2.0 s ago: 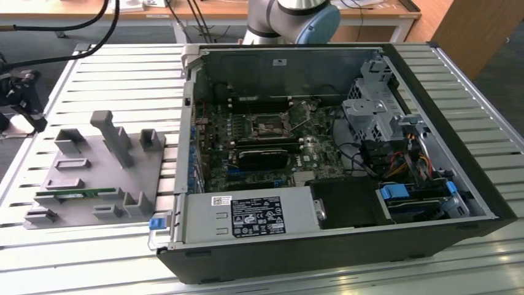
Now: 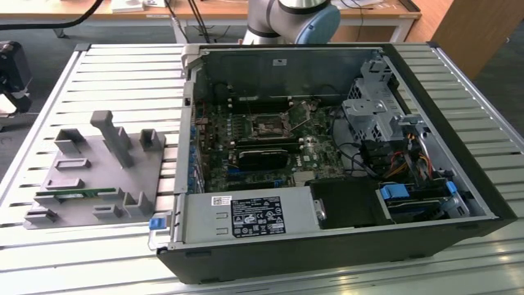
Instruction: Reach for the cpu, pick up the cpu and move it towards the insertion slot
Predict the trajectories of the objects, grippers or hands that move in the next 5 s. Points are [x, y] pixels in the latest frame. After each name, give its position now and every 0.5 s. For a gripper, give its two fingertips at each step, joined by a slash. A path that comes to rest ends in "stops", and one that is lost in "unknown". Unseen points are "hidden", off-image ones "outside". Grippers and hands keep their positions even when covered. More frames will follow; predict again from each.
square silver CPU: [2, 105] [1, 101] [0, 96] [0, 92] [1, 91] [5, 90] [14, 89] [26, 88] [40, 87] [54, 87] [69, 86]
black two-finger gripper: [0, 110]/[24, 109] [0, 105]/[20, 104] [0, 100]/[17, 98] [0, 95]/[15, 94] [0, 94]/[22, 92] [0, 93]/[30, 92] [1, 93]/[39, 91] [11, 92]/[51, 90] [24, 91]/[64, 90] [37, 90]/[76, 89] [51, 88]/[90, 87]

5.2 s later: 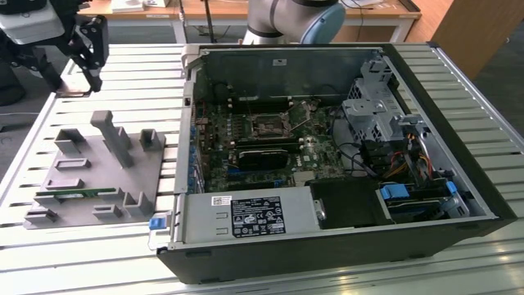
square silver CPU: [75, 85] [87, 83] [99, 81] [111, 79] [123, 76] [135, 74] [147, 71] [159, 69] [171, 67] [183, 64] [194, 61]
black two-finger gripper: [57, 88]/[96, 87] [70, 86]/[108, 85] [82, 84]/[120, 83] [94, 82]/[132, 81] [106, 79]/[144, 79] [119, 77]/[155, 76] [131, 75]/[167, 74] [143, 73]/[178, 72] [155, 70]/[190, 69] [167, 67]/[201, 66] [177, 65]/[211, 64]

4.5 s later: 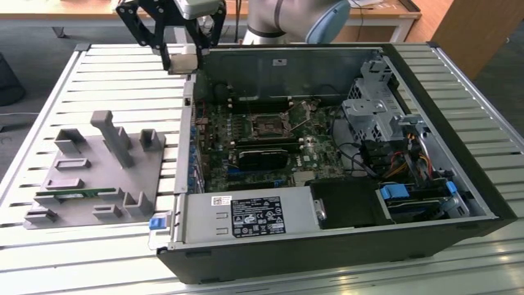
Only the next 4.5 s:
square silver CPU: [183, 64] [194, 61] [203, 59] [212, 57] [221, 55] [230, 53] [240, 52] [253, 51] [263, 51] [272, 50]
black two-finger gripper: [167, 67]/[201, 66] [177, 65]/[211, 64] [187, 62]/[220, 62] [196, 60]/[228, 60] [205, 59]/[237, 58] [215, 57]/[247, 56] [225, 55]/[257, 54] [238, 54]/[269, 54] [248, 54]/[279, 53] [258, 53]/[288, 53]

